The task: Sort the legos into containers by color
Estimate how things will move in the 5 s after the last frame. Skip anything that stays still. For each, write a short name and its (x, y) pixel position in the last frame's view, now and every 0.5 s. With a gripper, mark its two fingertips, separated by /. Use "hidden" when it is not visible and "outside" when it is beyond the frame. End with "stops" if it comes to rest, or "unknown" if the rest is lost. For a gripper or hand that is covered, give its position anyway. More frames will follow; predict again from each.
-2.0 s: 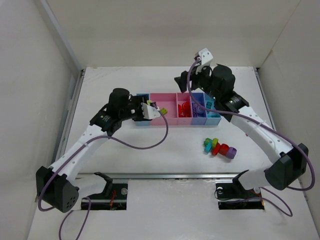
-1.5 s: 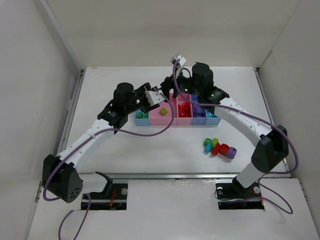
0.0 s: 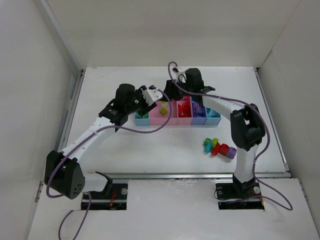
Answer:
pale lime lego: (164, 104) hidden (154, 114) hidden hidden hidden (153, 113) hidden (153, 113) stops
small lime lego: hidden hidden (157, 135) (153, 132) (154, 133) (155, 134) (157, 123) (160, 105) hidden hidden hidden
robot's left gripper: (147, 97)/(152, 105) (154, 114)/(156, 122) (157, 126)/(157, 139) (152, 121)/(152, 138) (148, 126)/(146, 141) (148, 133)/(147, 140) (151, 119)/(153, 126) (151, 107)/(154, 114) (153, 106)/(157, 113) (160, 96)/(165, 100) (160, 96)/(166, 100)
robot's right gripper: (159, 99)/(166, 97) (159, 98)/(168, 96) (164, 93)/(174, 90) (165, 95)/(176, 91) (166, 95)/(177, 92) (167, 96)/(178, 92) (173, 97)/(186, 92) (160, 103)/(168, 98) (157, 103)/(164, 98) (160, 91)/(170, 86) (159, 90)/(167, 86)

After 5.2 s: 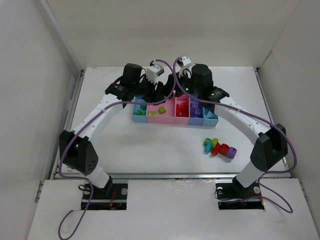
small lime lego: hidden (163, 89) (160, 84) (163, 114) (168, 116) stops
flat green lego: hidden hidden (156, 115) (154, 109) (153, 104) hidden hidden hidden hidden hidden (147, 91)
robot's left gripper: (159, 96)/(165, 100) (158, 96)/(164, 100) (148, 116)/(154, 121) (145, 110)/(150, 116) (147, 99)/(151, 108) (151, 99)/(155, 108) (150, 100)/(154, 108) (150, 101)/(153, 109) (145, 106)/(148, 114) (134, 108)/(139, 114) (137, 113)/(142, 119)
robot's right gripper: (159, 91)/(166, 87) (160, 91)/(165, 88) (160, 87)/(164, 86) (156, 106)/(164, 104) (161, 98)/(164, 96) (158, 106)/(159, 103) (156, 105)/(156, 104) (157, 105)/(157, 105) (157, 104)/(157, 103) (155, 96)/(156, 95) (144, 96)/(147, 96)

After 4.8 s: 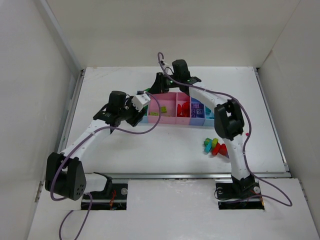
flat green lego: (147, 91) hidden (142, 105) stops
robot's left gripper: (137, 112)/(142, 118) (140, 108)/(145, 114) (158, 99)/(163, 104) (160, 96)/(168, 105) (158, 96)/(162, 104) (191, 118)/(187, 133) (209, 124)/(202, 139) (211, 131)/(201, 143) (205, 133)/(197, 144) (182, 125)/(178, 139) (173, 126)/(171, 141)
robot's right gripper: (148, 94)/(148, 93) (142, 97)/(147, 97) (172, 74)/(178, 75) (187, 80)/(199, 82) (212, 78)/(232, 78) (217, 90)/(237, 91) (213, 96)/(232, 95) (213, 99)/(232, 96) (220, 108)/(239, 108) (213, 136)/(225, 139) (209, 140)/(219, 142)

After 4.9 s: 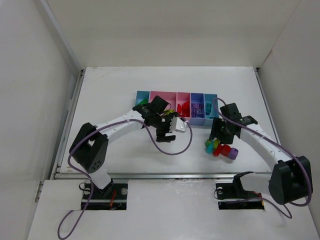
small green lego: (208, 143) (204, 144) (197, 143) hidden hidden hidden hidden hidden hidden hidden hidden
teal rounded lego: (210, 147) (206, 148) (201, 147) (188, 136) (181, 130) (174, 130) (167, 130) (166, 128) (168, 122) (170, 118) hidden
lime rounded lego: (216, 144) (212, 145) (206, 144) (193, 133) (185, 127) (187, 129) (189, 131) (186, 136) (184, 140) stops
red curved lego: (218, 150) (214, 150) (208, 148) (196, 137) (188, 130) (190, 132) (193, 134) (191, 139) (190, 142) stops
robot's left gripper: (173, 127)/(171, 142) (172, 124)/(170, 139) (172, 125)/(171, 139) (177, 119)/(177, 137) (176, 120)/(177, 131) (175, 123)/(175, 129) (162, 124)/(163, 130) (160, 124)/(161, 129) (164, 120)/(167, 125) (167, 118)/(169, 123) (163, 119)/(165, 124)
robot's right gripper: (209, 139)/(220, 142) (209, 141)/(215, 143) (203, 140)/(207, 141) (183, 123)/(187, 123) (182, 123)/(186, 123) (183, 122)/(186, 122) (188, 127)/(192, 127) (181, 134)/(192, 133) (170, 128)/(179, 124) (169, 128)/(173, 126) (187, 118)/(191, 117)

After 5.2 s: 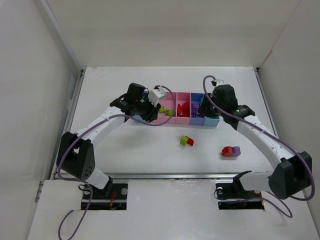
robot's left gripper: (154, 113)/(157, 117) (137, 99)/(141, 101) (136, 100)/(149, 106) (137, 92)/(151, 99) (153, 95)/(163, 109) (183, 127)/(182, 145) (191, 138)/(196, 154) (187, 135)/(193, 150) (175, 132)/(185, 146) (177, 135)/(188, 146) (182, 140)/(185, 144)
robot's right gripper: (199, 110)/(203, 110) (209, 110)/(214, 110) (209, 109)/(214, 110) (207, 109)/(219, 109) (203, 106)/(219, 104) (194, 123)/(210, 122) (206, 125)/(223, 126) (209, 124)/(227, 126) (211, 120)/(228, 122) stops

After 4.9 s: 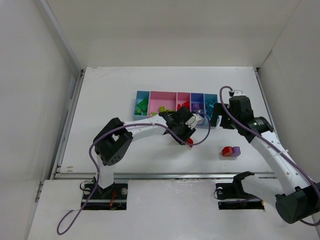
lime rounded lego: hidden hidden hidden hidden (148, 106) (148, 105) (155, 103) hidden (158, 101) stops
red curved lego: (190, 142) (188, 128) (187, 118) (189, 107) (191, 100) (187, 102) (184, 105) stops
robot's left gripper: (182, 140)/(185, 143) (177, 130)/(179, 136) (179, 113)/(181, 119) (178, 110)/(180, 116) (147, 105)/(151, 108) (142, 103)/(146, 106) (149, 101)/(153, 104) (156, 101)/(166, 112) (151, 96)/(163, 108) (143, 96)/(157, 106) (140, 98)/(155, 109)
robot's right gripper: (211, 120)/(229, 122) (201, 124)/(215, 118) (185, 129)/(189, 118) (182, 121)/(184, 117) (194, 96)/(199, 95) (182, 103)/(187, 104) (177, 99)/(189, 101) (186, 93)/(199, 95) (212, 107)/(229, 111) (223, 126)/(239, 136) (225, 140)/(239, 152)

